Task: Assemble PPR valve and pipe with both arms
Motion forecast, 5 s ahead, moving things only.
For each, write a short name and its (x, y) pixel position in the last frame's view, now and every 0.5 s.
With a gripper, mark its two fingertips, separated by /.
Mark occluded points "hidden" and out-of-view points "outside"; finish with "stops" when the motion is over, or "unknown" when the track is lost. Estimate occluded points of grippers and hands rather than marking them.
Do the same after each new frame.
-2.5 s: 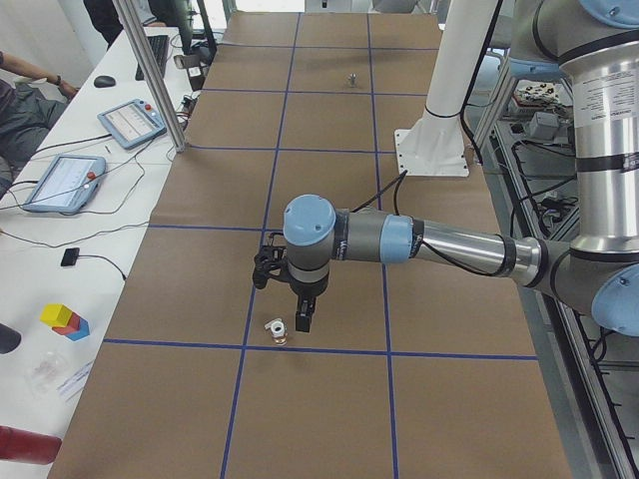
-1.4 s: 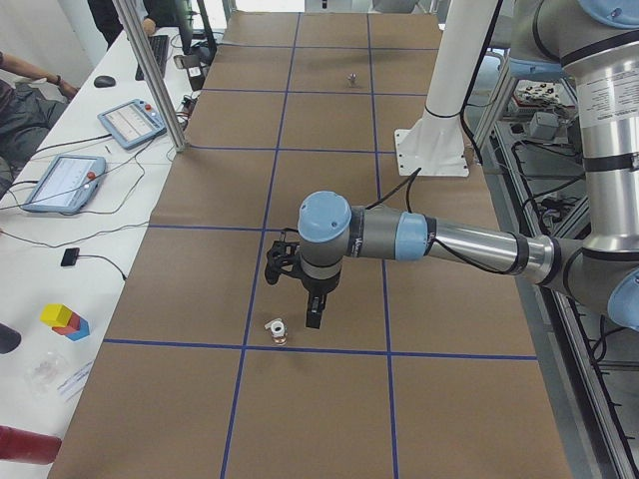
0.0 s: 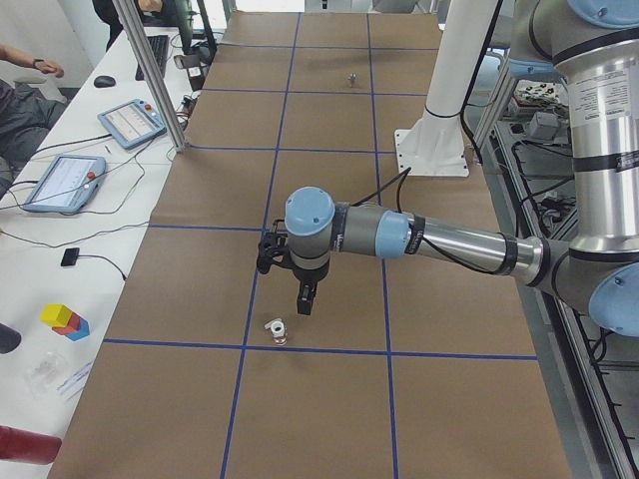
white PPR valve with brass ends: (278, 331) (278, 331) (278, 331) (278, 331) (278, 331) (278, 331) (278, 323) (280, 289) (282, 256) (289, 213) (307, 151)
robot's left gripper: (307, 309)/(315, 276) (291, 321)/(302, 289) (282, 332)/(294, 302) (276, 341)/(289, 312) (269, 341)/(282, 313) (270, 340)/(282, 315) (273, 337)/(282, 318) (275, 332)/(281, 321) (272, 279)/(277, 268) (294, 189)/(295, 180) (306, 146)/(307, 138)

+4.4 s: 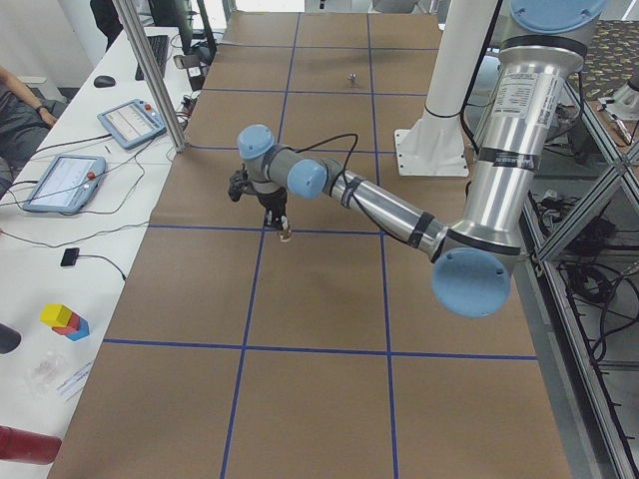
white PPR valve with brass ends: (284, 231) (305, 158) (308, 148) (309, 144) stops
robot's left gripper: (286, 209)/(288, 200) (305, 154)/(306, 147) (305, 125)/(305, 119) (309, 129)/(310, 123) (309, 136)/(310, 131) (310, 137)/(311, 131) (311, 137)/(312, 131) (312, 138)/(313, 132) (312, 138)/(313, 131) (311, 138)/(312, 125) (313, 146)/(315, 129)
robot's right gripper: (322, 7)/outside (322, 10)/(321, 2) (325, 13)/(323, 7) (327, 17)/(324, 11) (327, 17)/(324, 11) (326, 17)/(324, 11) (326, 17)/(324, 11) (326, 17)/(324, 11) (325, 16)/(323, 10) (326, 18)/(324, 12) (324, 35)/(325, 29)

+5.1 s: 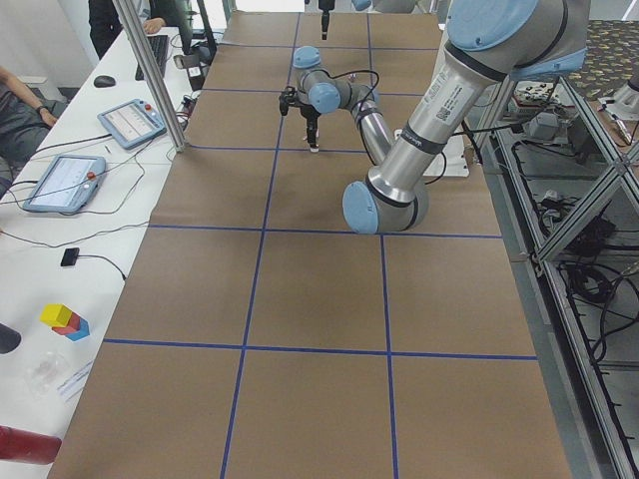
robot's left gripper: (313, 148)/(315, 131) (309, 166)/(314, 148) (307, 170)/(312, 151) (308, 170)/(312, 151) (308, 170)/(313, 151) (308, 170)/(313, 151) (308, 170)/(313, 151) (308, 172)/(313, 152) (308, 180)/(314, 161) (305, 188)/(312, 169) (303, 194)/(312, 174)
robot's right gripper: (325, 39)/(326, 32) (336, 61)/(338, 53) (346, 73)/(348, 64) (349, 77)/(351, 68) (350, 79)/(352, 70) (351, 79)/(352, 73) (351, 78)/(352, 75) (346, 76)/(347, 74) (322, 82)/(324, 79) (308, 92)/(310, 88) (303, 107)/(306, 104)

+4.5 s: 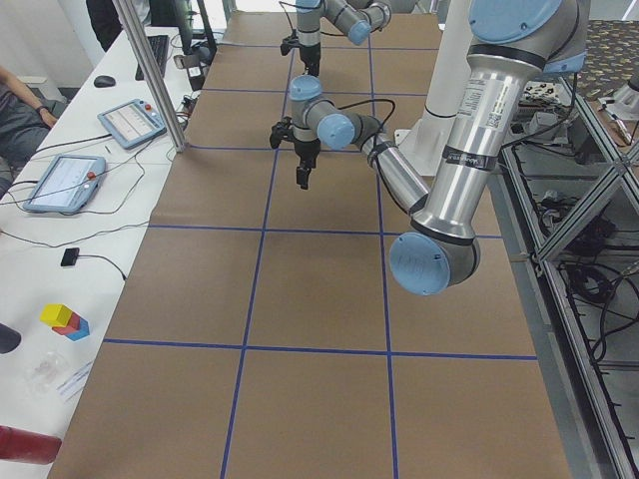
robot's right gripper: (308, 92)/(310, 89) (303, 108)/(305, 104) (301, 116)/(304, 113) (304, 120)/(307, 116) stops

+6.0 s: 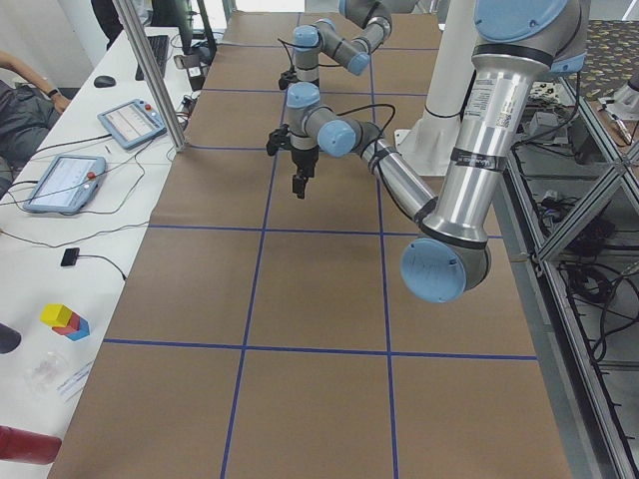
robot's left gripper: (301, 198)/(310, 179) (301, 198)/(310, 178) (300, 192)/(309, 172) (298, 205)/(310, 185) (289, 236)/(305, 215) (281, 259)/(299, 235) (280, 273)/(296, 246) (281, 272)/(297, 244) (281, 282)/(296, 253) (276, 324)/(290, 291) (282, 342)/(295, 308)
robot's right gripper: (304, 126)/(307, 121) (302, 126)/(308, 118) (302, 103)/(311, 93) (312, 75)/(317, 65) (317, 52)/(319, 41) (319, 32)/(320, 23) (324, 22)/(324, 14) (326, 19)/(325, 11) (328, 12)/(327, 3) stops

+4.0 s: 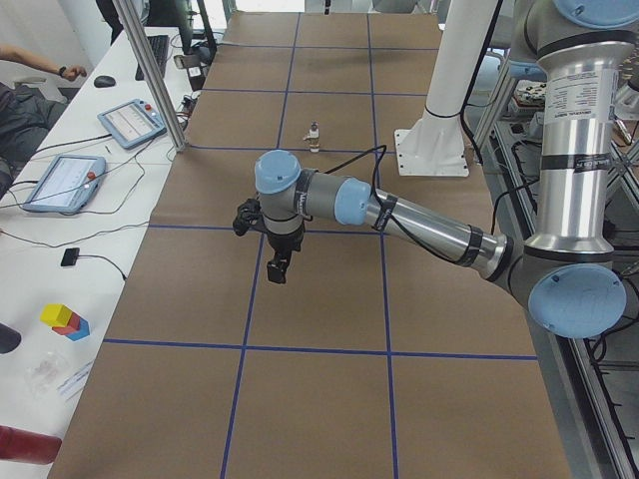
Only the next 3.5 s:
robot's left gripper: (282, 280)/(296, 251) (276, 321)/(290, 288) (282, 342)/(295, 307) (287, 344)/(300, 309) (288, 345)/(300, 310) (293, 348)/(304, 313) (299, 346)/(309, 309) (292, 342)/(302, 305)

